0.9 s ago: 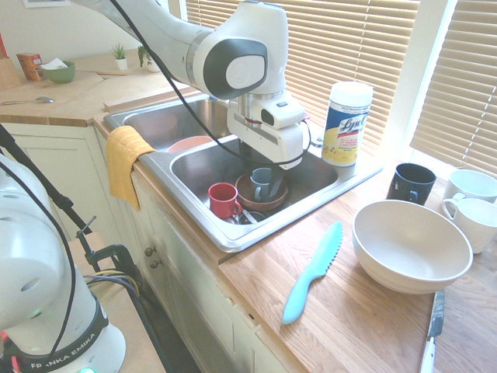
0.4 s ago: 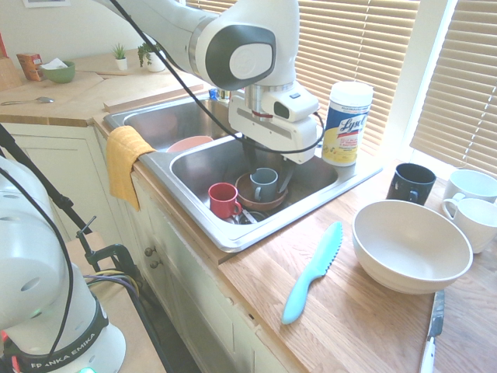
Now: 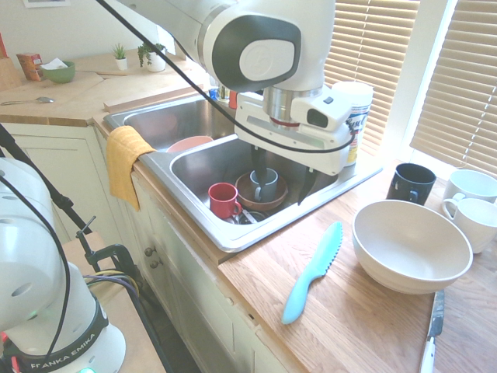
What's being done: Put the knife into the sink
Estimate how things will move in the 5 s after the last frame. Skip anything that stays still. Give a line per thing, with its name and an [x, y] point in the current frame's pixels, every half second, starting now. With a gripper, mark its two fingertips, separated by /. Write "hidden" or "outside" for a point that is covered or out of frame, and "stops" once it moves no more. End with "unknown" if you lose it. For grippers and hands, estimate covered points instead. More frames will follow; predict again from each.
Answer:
light blue serrated knife: [314, 271] [314, 271] [314, 271] [314, 271] [314, 271] [312, 271] [307, 268] [307, 269] [330, 228] [327, 186] [309, 162]
gripper: [305, 204]/[268, 188] [330, 250]/[289, 231] [333, 273]/[292, 253] [337, 281]/[297, 262] [330, 280]/[291, 261] [328, 279]/[290, 259] [322, 275]/[296, 262] [315, 272]/[306, 267] [339, 235]/[328, 230] [333, 198]/[323, 194] [315, 169]/[305, 165]

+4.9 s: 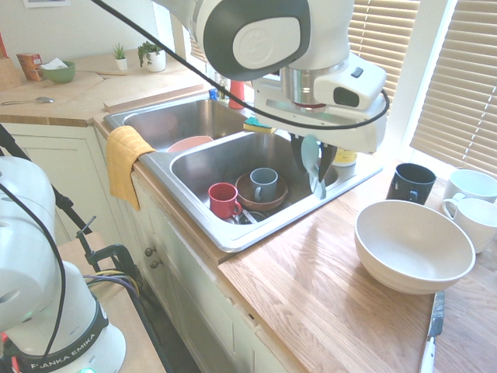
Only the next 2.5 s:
light blue serrated knife: [314, 166] [275, 141] [268, 168] [269, 187] [266, 202] [262, 217]
gripper: [319, 174]/[309, 171] [281, 142]/[272, 140] [271, 170]/[265, 167] [277, 190]/[272, 187] [264, 206]/[260, 202] [255, 213]/[252, 210]

